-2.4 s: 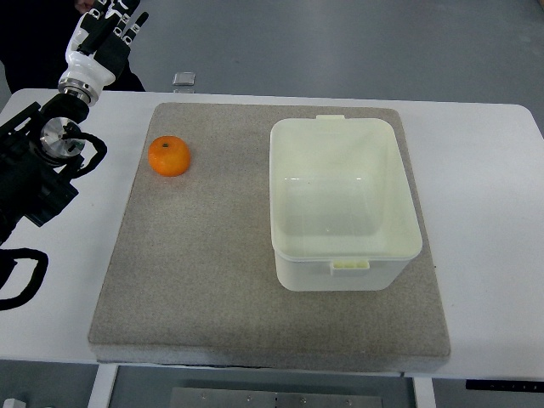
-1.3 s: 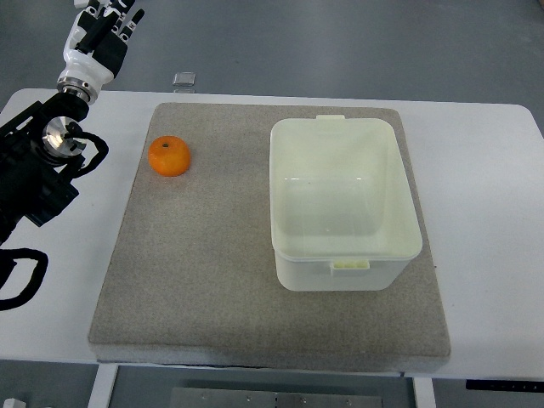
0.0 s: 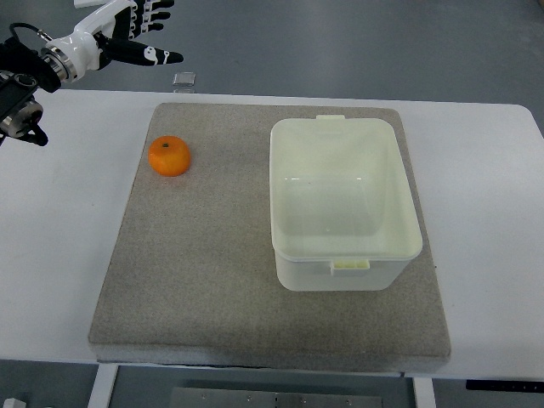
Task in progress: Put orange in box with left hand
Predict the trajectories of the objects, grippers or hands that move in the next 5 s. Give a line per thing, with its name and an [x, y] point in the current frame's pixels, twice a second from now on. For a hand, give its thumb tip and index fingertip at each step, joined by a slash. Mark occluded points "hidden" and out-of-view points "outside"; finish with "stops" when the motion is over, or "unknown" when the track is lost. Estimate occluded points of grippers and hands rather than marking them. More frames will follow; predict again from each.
orange: [169, 156] [169, 156] [169, 156] [169, 156] [169, 156] [169, 156] [167, 157] [163, 159] [159, 161] [162, 152] [176, 131]
left robot hand: [183, 58]/[173, 3] [171, 114]/[193, 59] [158, 154]/[202, 103] [152, 167]/[201, 123] [150, 179]/[197, 142] [150, 178]/[198, 139] [152, 184]/[196, 151] [154, 186]/[190, 160] [156, 187]/[184, 168] [162, 177]/[188, 158] [181, 157]/[203, 133]

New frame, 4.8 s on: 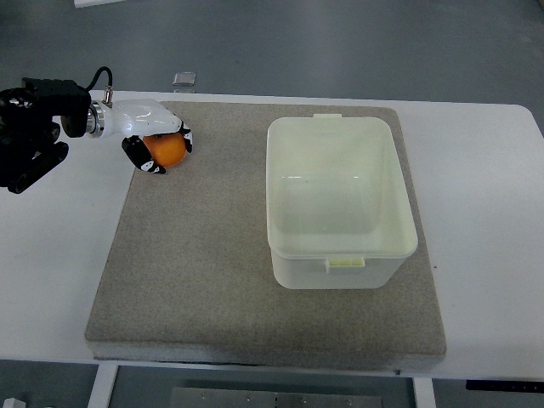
orange: [164, 146] [194, 106] [192, 42] [192, 14] [238, 38] [271, 85] [303, 132] [300, 160] [297, 187] [296, 205] [295, 221]
left robot hand: [165, 172]/[190, 151] [205, 132]/[223, 102] [211, 61]/[216, 30] [212, 14]/[208, 0] [255, 48]/[269, 14] [284, 105]/[306, 71] [312, 161]/[342, 128] [317, 170]/[353, 124] [324, 175]/[365, 115] [295, 150]/[328, 85] [259, 120]/[282, 51]

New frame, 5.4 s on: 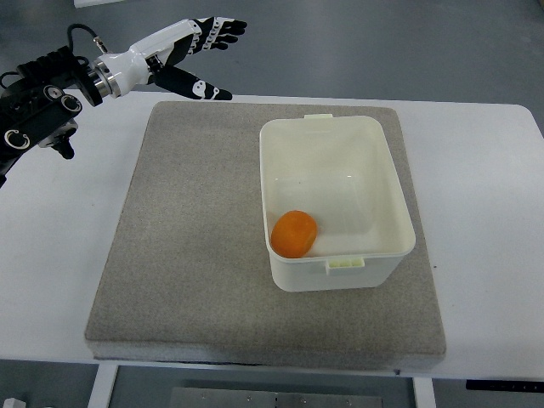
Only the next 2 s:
left robot hand: [232, 96]/[246, 25] [163, 44]/[141, 0] [129, 1]/[92, 0] [127, 7]/[97, 0] [120, 21]/[103, 16]

